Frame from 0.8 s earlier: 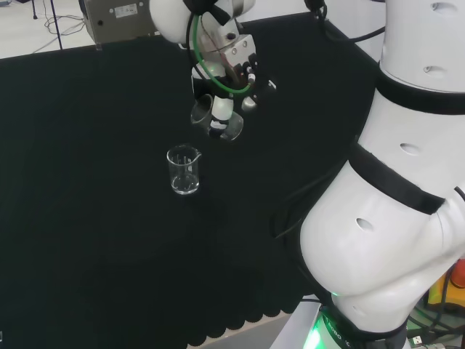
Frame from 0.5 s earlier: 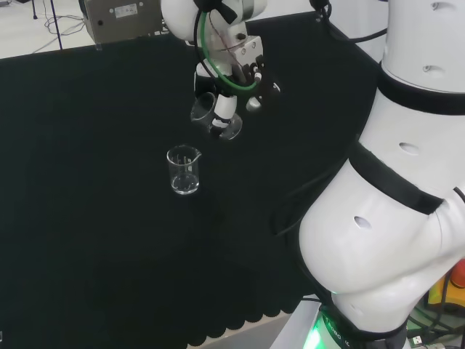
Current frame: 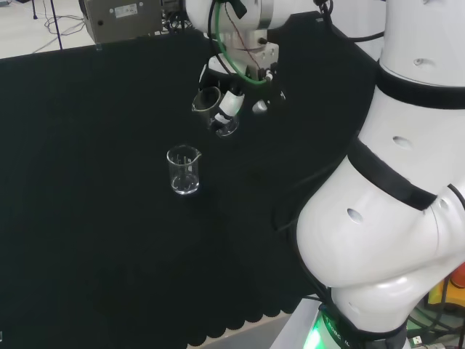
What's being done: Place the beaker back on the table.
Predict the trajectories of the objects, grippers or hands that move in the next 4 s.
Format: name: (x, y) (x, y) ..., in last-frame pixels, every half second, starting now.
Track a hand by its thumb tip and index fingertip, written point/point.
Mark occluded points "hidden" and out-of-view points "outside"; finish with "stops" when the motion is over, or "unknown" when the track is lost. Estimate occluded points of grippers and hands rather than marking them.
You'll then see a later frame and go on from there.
clear glass beaker: (216, 112) (219, 114) (220, 117) (218, 119) (216, 123) (216, 126) (218, 125) (219, 124) (219, 121)
five-fingered robot hand: (213, 129)/(203, 97) (215, 129)/(209, 98) (215, 130)/(212, 99) (212, 131)/(211, 102) (210, 134)/(209, 106) (208, 137)/(209, 110) (210, 136)/(212, 110) (213, 135)/(212, 107) (214, 133)/(209, 100)

